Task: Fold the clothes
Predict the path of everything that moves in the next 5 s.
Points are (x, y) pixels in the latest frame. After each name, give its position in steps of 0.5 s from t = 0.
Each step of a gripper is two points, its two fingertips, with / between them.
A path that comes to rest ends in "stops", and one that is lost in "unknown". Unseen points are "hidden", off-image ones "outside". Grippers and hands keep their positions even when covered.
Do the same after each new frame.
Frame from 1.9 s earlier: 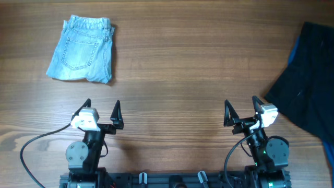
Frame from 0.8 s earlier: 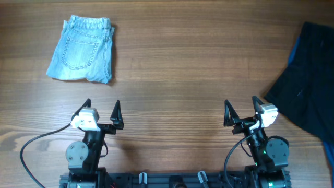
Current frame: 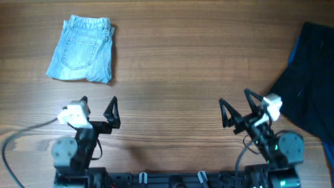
black shorts: (314, 84) (314, 84) (314, 84) (314, 84) (297, 81) (232, 81) (228, 81) (222, 81) (202, 79) (194, 79) (194, 79)
robot's left gripper: (87, 97)/(115, 97) (87, 80)/(114, 73) (89, 83)/(116, 75) (89, 83)/(116, 75) (89, 81)/(116, 73) (90, 80)/(117, 73) (132, 70)/(139, 70) (157, 69)/(157, 69) (118, 67)/(118, 67) (120, 72)/(121, 72) (123, 75)/(124, 75)
robot's right gripper: (222, 99)/(244, 89) (223, 54)/(247, 56) (266, 76)/(283, 87) (273, 92)/(274, 92) (247, 56)/(247, 56) (158, 59)/(171, 60) (218, 60)/(230, 65) (218, 71)/(231, 75) (245, 64)/(264, 73) (258, 76)/(274, 88) (259, 70)/(270, 81)

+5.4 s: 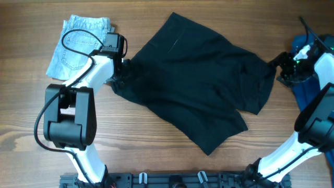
black shorts: (194, 79) (194, 79) (194, 79) (197, 79) (202, 77) (201, 78) (201, 78) (201, 78) (179, 60) (173, 56) (173, 56)
robot's left gripper: (123, 75)/(125, 74) (124, 75)/(127, 74) (124, 74)/(126, 73) (121, 69)/(126, 68) (119, 68)/(128, 66) (123, 65)/(128, 64) (152, 34)/(152, 34) (173, 42)/(173, 42) (119, 34)/(119, 34) (107, 21)/(122, 20) (97, 59)/(115, 57)
robot's right gripper: (267, 65)/(276, 77) (263, 65)/(271, 75) (266, 64)/(274, 74) (266, 64)/(267, 64) (286, 40)/(290, 47) (284, 45)/(286, 48) (242, 56)/(244, 57) (239, 63)/(241, 63) (238, 64)/(243, 66) (237, 64)/(251, 69) (239, 67)/(239, 67)

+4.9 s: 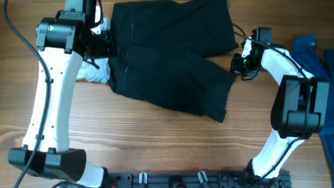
black shorts: (173, 56) (173, 56) (174, 55) (188, 56) (187, 57) stops
robot's left gripper: (95, 49)/(114, 47) (111, 87)/(127, 85) (113, 92)/(128, 90) (114, 88)/(130, 85) (123, 97)/(123, 97) (118, 95)/(118, 95) (118, 95)/(118, 95) (112, 96)/(120, 92) stops
robot's right gripper: (232, 71)/(233, 71) (236, 69)/(248, 74) (240, 67)/(240, 67) (256, 57)/(267, 64) (249, 81)/(260, 90) (236, 102)/(244, 108) (261, 89)/(272, 95) (237, 112)/(249, 121) (234, 108)/(237, 111) (235, 109)/(244, 118) (231, 110)/(236, 119)

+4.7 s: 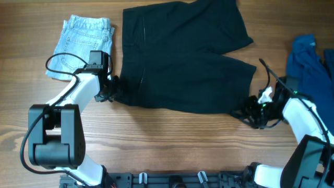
black shorts: (185, 58) (185, 58) (187, 57) (186, 58) (184, 69) (184, 87) (184, 84) stops
robot's left gripper: (111, 95)/(120, 91) (110, 95)/(120, 91) (112, 97)/(122, 93) (127, 104)/(131, 102) (127, 117)/(127, 117) (114, 128)/(114, 128) (117, 101)/(117, 101) (107, 92)/(107, 92) (109, 89)/(109, 89) stops
robot's right gripper: (233, 111)/(239, 119) (236, 112)/(236, 114) (245, 101)/(245, 102) (245, 103)/(245, 103) (260, 91)/(260, 91) (272, 80)/(272, 80) (270, 59)/(270, 59) (266, 32)/(266, 32) (214, 65)/(224, 69) (216, 65)/(216, 65) (222, 52)/(233, 56)

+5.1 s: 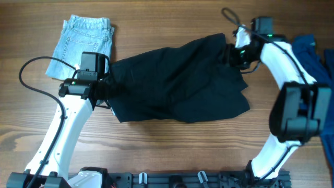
robot's right gripper: (214, 60)/(225, 64) (211, 68)/(216, 69) (224, 53)/(227, 54) (210, 69)/(219, 71) (221, 67)/(221, 67) (215, 66)/(224, 69) (209, 72)/(214, 73) (213, 72)/(214, 72) (209, 70)/(210, 70) (237, 62)/(237, 62) (223, 68)/(229, 69)

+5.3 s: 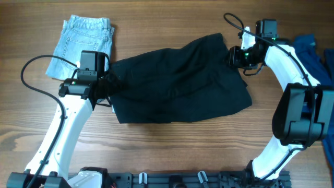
robot's right gripper: (225, 61)/(233, 62) (218, 72)/(222, 73) (233, 59)/(233, 59) (224, 78)/(230, 80) (221, 74)/(221, 74) (243, 71)/(243, 71) (233, 68)/(245, 72) (220, 67)/(232, 70) (223, 69)/(223, 69) (237, 65)/(237, 65) (233, 77)/(237, 79)

